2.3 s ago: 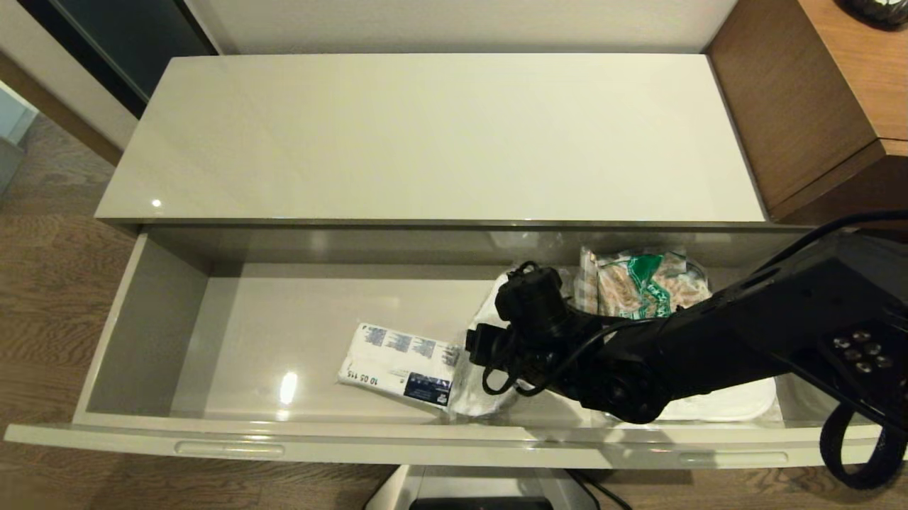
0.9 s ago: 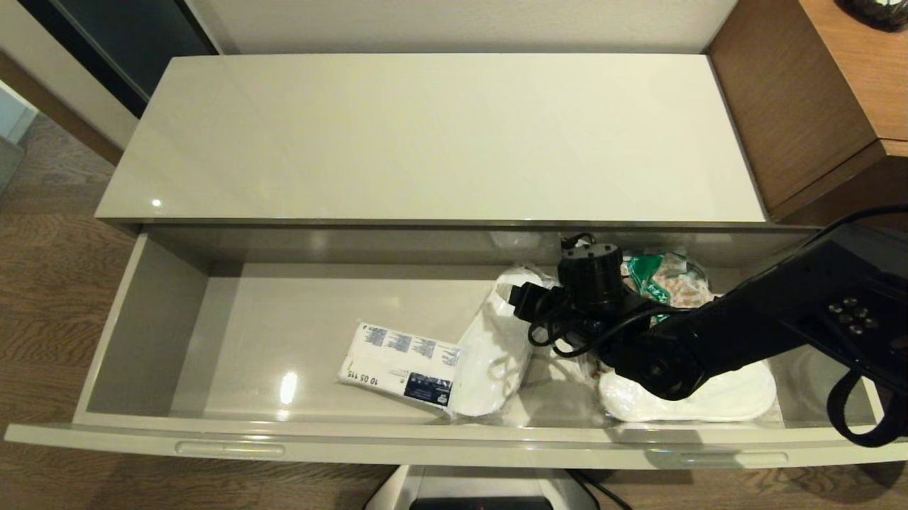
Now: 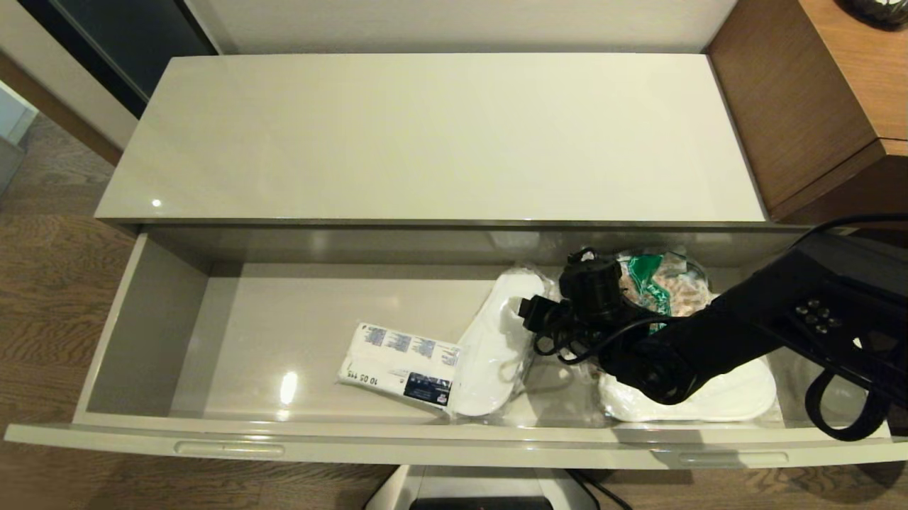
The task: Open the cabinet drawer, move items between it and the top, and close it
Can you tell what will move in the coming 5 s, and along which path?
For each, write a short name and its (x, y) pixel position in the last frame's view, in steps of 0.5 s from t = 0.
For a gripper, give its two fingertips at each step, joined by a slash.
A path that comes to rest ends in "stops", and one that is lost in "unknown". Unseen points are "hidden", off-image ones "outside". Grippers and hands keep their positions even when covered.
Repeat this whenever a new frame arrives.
robot's right gripper: (506, 309)/(557, 325) (506, 317)/(555, 337) (505, 321)/(553, 344) (502, 326)/(551, 349) (502, 328)/(551, 350) (502, 332)/(552, 353) (499, 335)/(549, 354) (494, 332)/(546, 350) (487, 333)/(538, 349) stops

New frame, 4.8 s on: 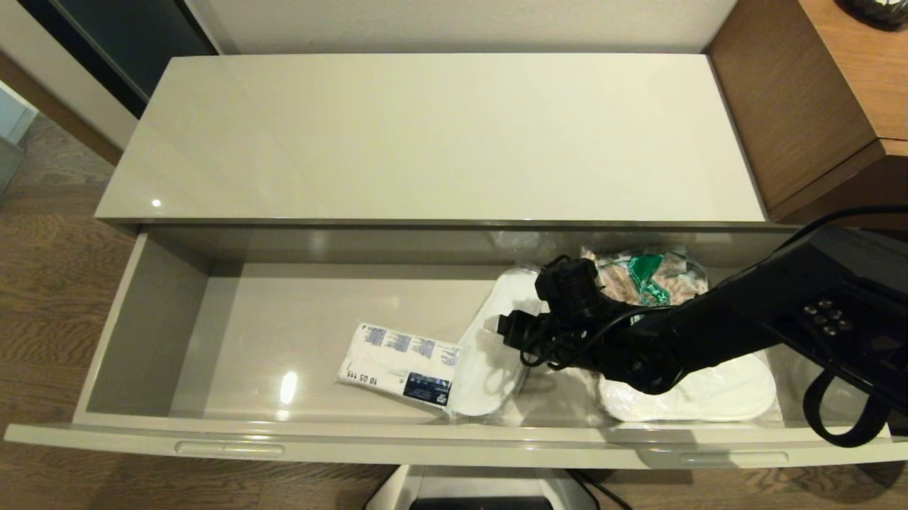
white slippers in plastic wrap: (497, 343) (494, 342) (490, 341) (485, 341) (487, 341) (497, 341) (516, 343) stops
robot's right gripper: (482, 334)/(534, 350) (488, 336)/(529, 348) (508, 342)/(509, 342) (508, 342)/(509, 342) (508, 342)/(509, 343) (512, 334)/(514, 335) (538, 330)/(540, 330) (552, 322)/(554, 322) (551, 337)/(565, 338) (543, 335)/(589, 339) (541, 309)/(600, 315)

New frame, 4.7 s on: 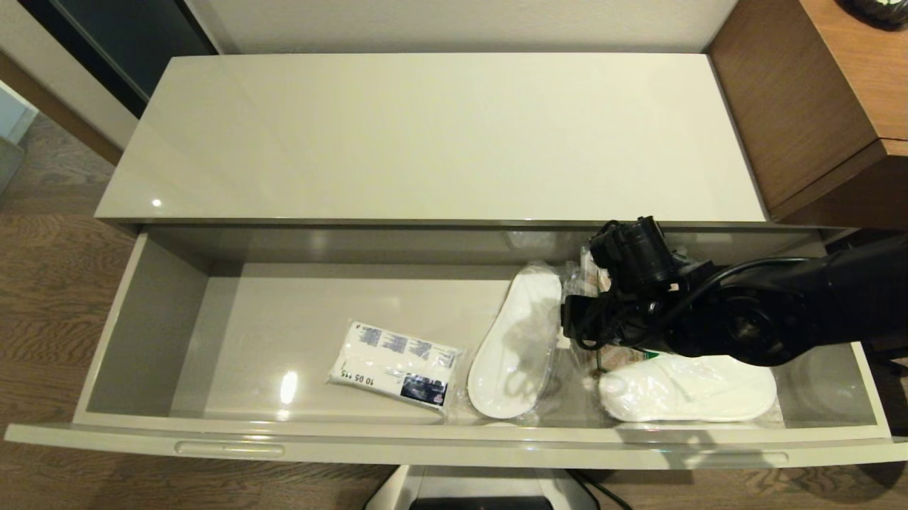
white slippers in plastic wrap: (516, 343) (516, 343) (516, 343) (516, 343) (516, 343) (517, 343) (523, 341) (545, 333) (597, 316) (665, 246) (705, 185)
robot's right gripper: (547, 326)/(600, 330) (537, 306)/(600, 311) (522, 320)/(585, 324) (514, 329)/(573, 332) (515, 336)/(571, 337) (521, 338)/(564, 337) (546, 340)/(547, 340) (564, 331)/(566, 331) (618, 310)/(621, 310) (682, 233)/(685, 233) (727, 172)/(729, 172)

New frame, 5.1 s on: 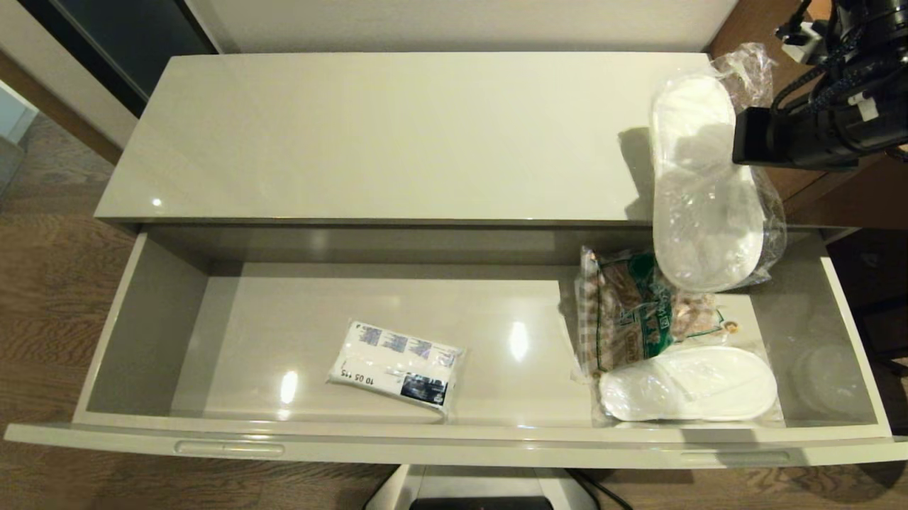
white slippers in plastic wrap: (711, 178) (723, 184) (715, 180) (706, 167) (711, 169) (720, 153) (730, 137) (718, 146) stops
robot's right gripper: (727, 166)/(729, 166) (731, 180)/(733, 180) (712, 206)/(714, 206) (690, 187)/(692, 187) (724, 152)/(726, 151) (744, 133)/(747, 132) (782, 102)/(784, 102) (766, 104)/(818, 98) (753, 113)/(833, 102) (771, 141)/(856, 130) outside

